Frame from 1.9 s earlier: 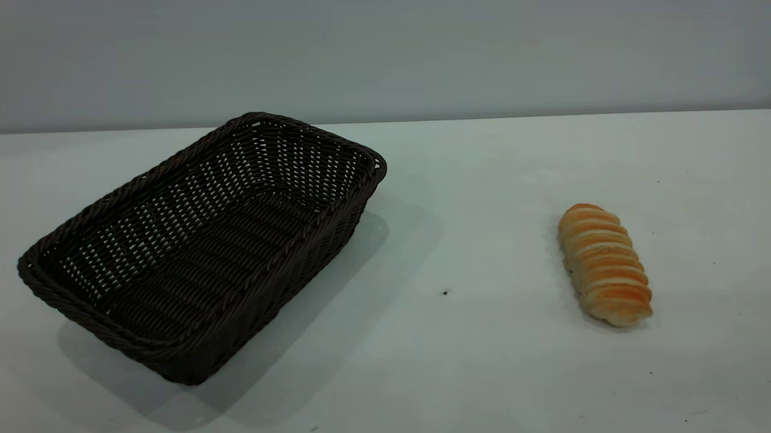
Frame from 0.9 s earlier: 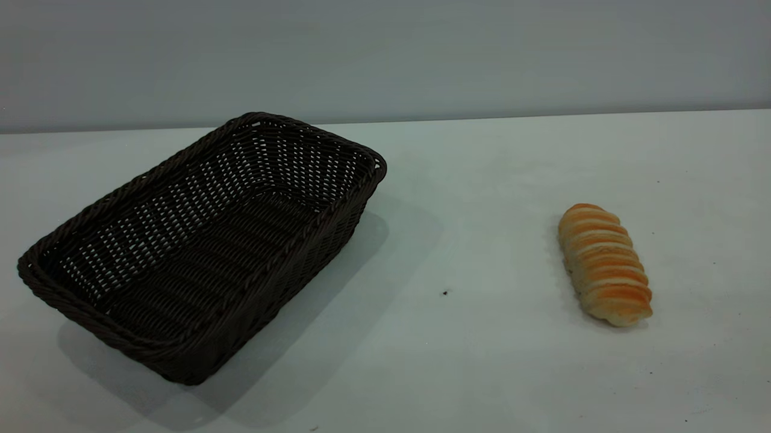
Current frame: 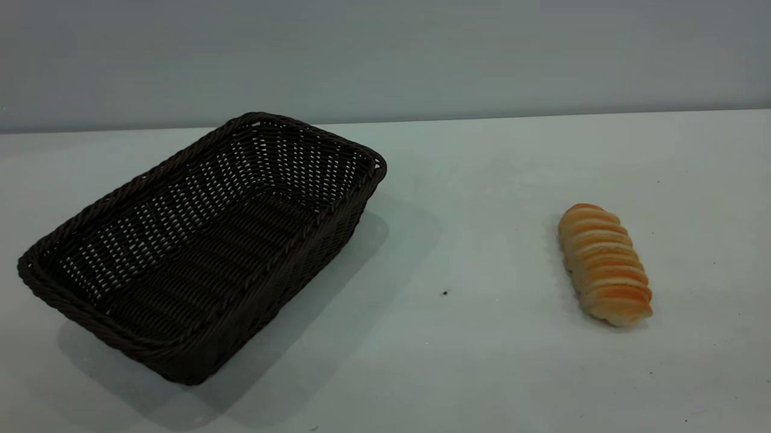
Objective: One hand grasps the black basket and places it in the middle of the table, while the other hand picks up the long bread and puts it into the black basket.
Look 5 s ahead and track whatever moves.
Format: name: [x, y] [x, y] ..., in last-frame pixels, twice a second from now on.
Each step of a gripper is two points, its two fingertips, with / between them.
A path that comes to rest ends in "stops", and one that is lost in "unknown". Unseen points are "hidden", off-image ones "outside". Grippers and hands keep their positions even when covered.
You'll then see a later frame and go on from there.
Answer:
black wicker basket: [202, 245] [202, 245] [202, 245] [202, 245] [202, 245] [202, 245] [203, 245] [211, 239] [215, 242] [244, 253] [206, 219]
robot's left gripper: outside outside outside outside outside outside/[37, 236] [10, 315]/[68, 260] [53, 297]/[103, 246] [69, 337]/[107, 304] [90, 293]/[103, 286] [48, 186]/[63, 184]

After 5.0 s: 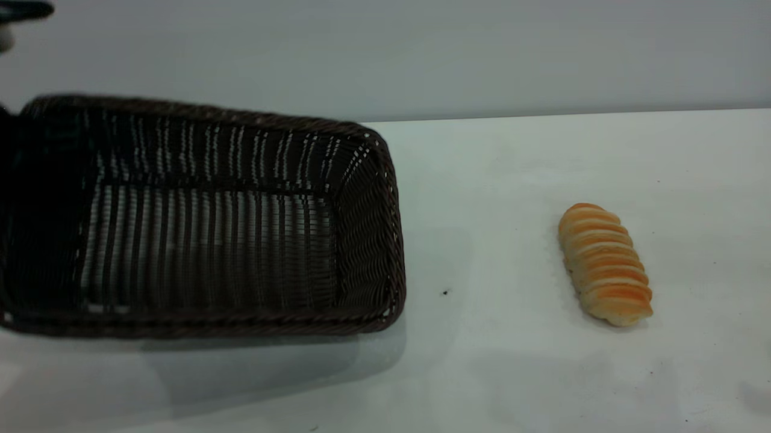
black wicker basket: [200, 219] [269, 224] [339, 229] [361, 233] stops
long ridged bread: [605, 265] [605, 265] [605, 265] [605, 265] [605, 265] [605, 265] [605, 265] [605, 265] [597, 239] [571, 151] [524, 77]
robot's left gripper: [45, 197]/[60, 195] [185, 188]/[197, 186] [216, 217]/[227, 214] [203, 203]/[255, 184] outside outside outside outside outside stops
robot's right gripper: outside outside outside outside outside [653, 282]/[712, 280] [611, 263]/[665, 261] [593, 296]/[643, 292] [607, 304]/[620, 303] [714, 179]/[718, 179] [556, 119]/[560, 118]

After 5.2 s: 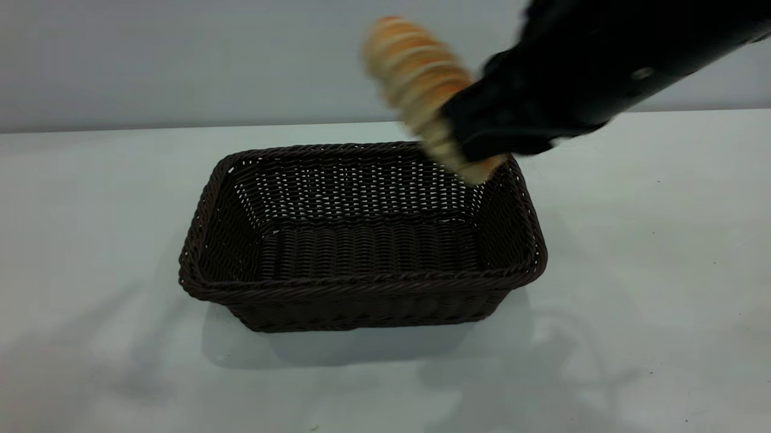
long ridged bread: [434, 100] [379, 178] [373, 199] [358, 228] [354, 238] stops
robot's right gripper: [476, 143]/[480, 141] [390, 230]/[393, 228] [382, 196]/[392, 191] [384, 174]/[430, 150] outside outside outside outside outside stops

